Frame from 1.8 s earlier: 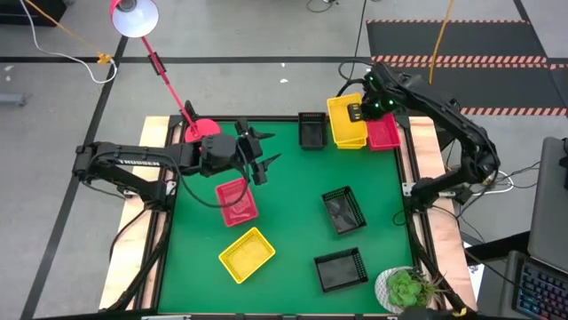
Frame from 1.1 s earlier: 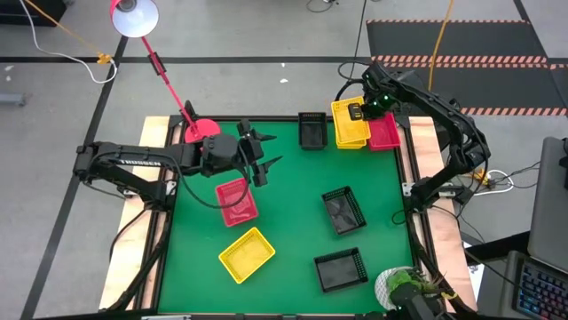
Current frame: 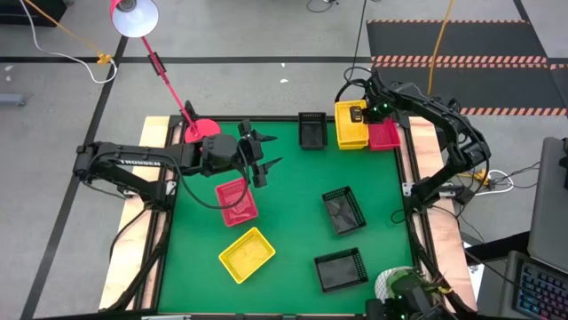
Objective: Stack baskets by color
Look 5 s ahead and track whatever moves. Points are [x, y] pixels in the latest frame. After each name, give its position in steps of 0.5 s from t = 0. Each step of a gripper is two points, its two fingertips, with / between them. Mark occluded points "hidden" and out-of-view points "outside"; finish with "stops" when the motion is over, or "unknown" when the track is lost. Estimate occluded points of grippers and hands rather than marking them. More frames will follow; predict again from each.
yellow plastic basket: [351, 123] [348, 124] stops
robot's right gripper: [362, 121]/[363, 121] [359, 123]/[359, 123] [356, 123]/[357, 123] [356, 125]/[357, 125] [355, 124]/[357, 124] [353, 122]/[356, 122] [330, 143]/[331, 142] [333, 156]/[333, 156] [332, 150]/[332, 150] [331, 145]/[331, 145] [326, 152]/[326, 152]

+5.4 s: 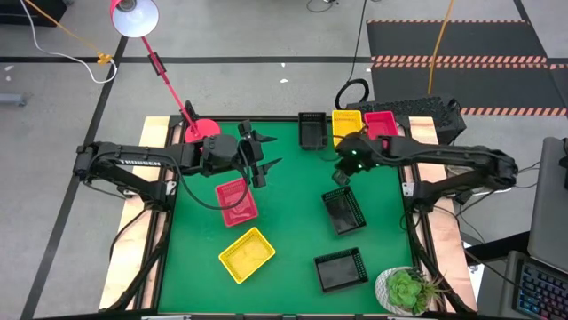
black plastic basket: [343, 210] [343, 210] [343, 210] [343, 210] [343, 210] [345, 210] [347, 206] [335, 189] [324, 172] [327, 167] [330, 163]
robot's left gripper: [277, 139]/[282, 158] [276, 146]/[279, 165] [273, 152]/[277, 170] [273, 160]/[275, 178] [274, 159]/[276, 178] [281, 168]/[283, 186] [288, 181]/[288, 199] [300, 173]/[303, 192] [308, 165]/[314, 182] [309, 163]/[318, 179] [308, 167]/[320, 180]
robot's right gripper: [334, 166]/[334, 166] [345, 184]/[345, 184] [347, 195]/[347, 195] [353, 201]/[354, 200] [350, 209]/[355, 204] [353, 205]/[359, 201] [352, 200]/[352, 199] [338, 176]/[338, 176] [335, 162]/[335, 162] [339, 160]/[339, 160] [346, 158]/[347, 158]

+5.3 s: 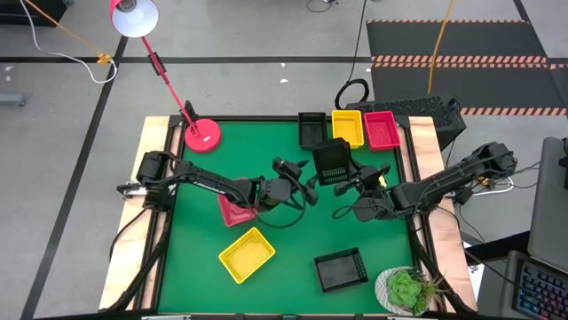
black plastic basket: [332, 161] [330, 160] [328, 159] [322, 156] [316, 147] [301, 134] [290, 119] [288, 109] [304, 110] [311, 113] [312, 117]
robot's left gripper: [308, 161]/[320, 172] [314, 162]/[320, 168] [315, 162]/[316, 163] [313, 154]/[314, 155] [303, 142]/[304, 143] [285, 131]/[285, 132] [270, 116]/[271, 116] [273, 108]/[273, 108] [296, 111]/[296, 112] [300, 116]/[301, 116] [299, 119]/[300, 119]
robot's right gripper: [347, 157]/[348, 157] [346, 157]/[346, 157] [338, 161]/[341, 159] [322, 176]/[334, 164] [322, 189]/[332, 172] [322, 208]/[326, 188] [326, 214]/[327, 194] stops

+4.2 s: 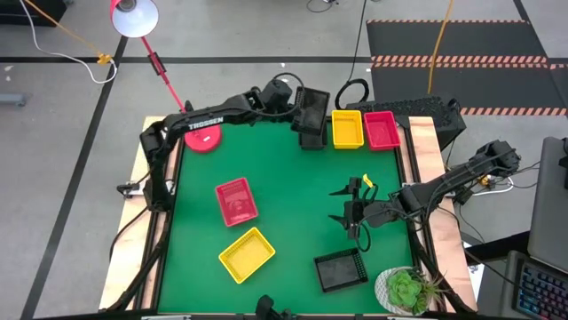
black plastic basket: [311, 111] [312, 115] [313, 119] [313, 122] [313, 126] stops
robot's left gripper: [296, 111]/[296, 112] [299, 116]/[299, 116] [300, 123]/[300, 123] [300, 125]/[300, 125] [299, 126]/[300, 126] [297, 124]/[302, 125] [301, 116]/[306, 120] [305, 147]/[308, 154] [280, 158]/[282, 166] [276, 171]/[277, 179] [274, 175]/[275, 183]
robot's right gripper: [328, 214]/[329, 195] [330, 214]/[330, 195] [329, 214]/[330, 195] [329, 214]/[329, 195] [329, 214]/[329, 195] [329, 214]/[329, 195] [329, 210]/[331, 190] [318, 176]/[321, 168] [310, 158]/[310, 158] [315, 147]/[315, 147] [310, 156]/[310, 156]

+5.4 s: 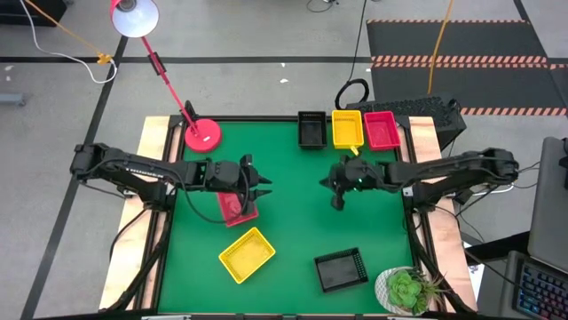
pink plastic basket: [236, 202] [236, 202] [236, 202] [236, 202] [237, 201] [241, 198] [242, 195] [247, 191] [262, 184] [271, 183] [277, 188]
robot's left gripper: [272, 184]/[272, 192] [261, 218]/[261, 230] [238, 212]/[241, 226] [232, 215]/[234, 226] [233, 219]/[233, 226] [236, 217]/[236, 218] [235, 210]/[236, 218] [241, 210]/[241, 210] [257, 193]/[257, 193] [264, 196]/[264, 196] [269, 202]/[269, 203]
robot's right gripper: [318, 182]/[318, 182] [321, 208]/[321, 208] [321, 209]/[321, 209] [321, 209]/[321, 209] [321, 209]/[321, 209] [321, 209]/[321, 209] [321, 209]/[321, 209] [321, 204]/[321, 204] [311, 197]/[311, 197] [291, 202]/[292, 197] [283, 208]/[284, 197]

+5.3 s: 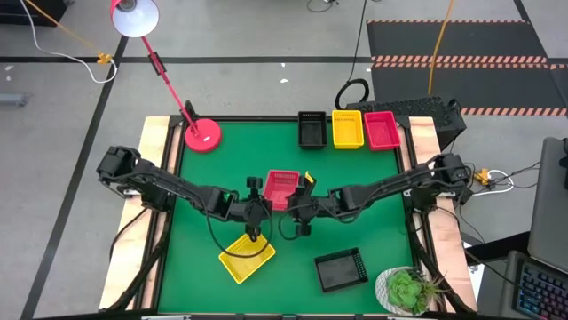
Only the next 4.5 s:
pink plastic basket: [280, 190] [281, 191] [281, 190] [288, 188] [300, 179] [321, 164] [345, 142] [370, 120] [377, 116] [379, 121]
robot's left gripper: [271, 203]/[271, 203] [273, 203]/[273, 204] [277, 202]/[277, 205] [271, 187]/[273, 198] [264, 176]/[268, 185] [265, 173]/[269, 182] stops
robot's right gripper: [284, 209]/[285, 198] [287, 205]/[287, 202] [288, 203]/[288, 203] [295, 203]/[295, 203] [310, 196]/[310, 196] [334, 184]/[334, 184] [355, 164]/[355, 164] [378, 141]/[378, 141] [380, 133]/[380, 133] [387, 136]/[387, 136]

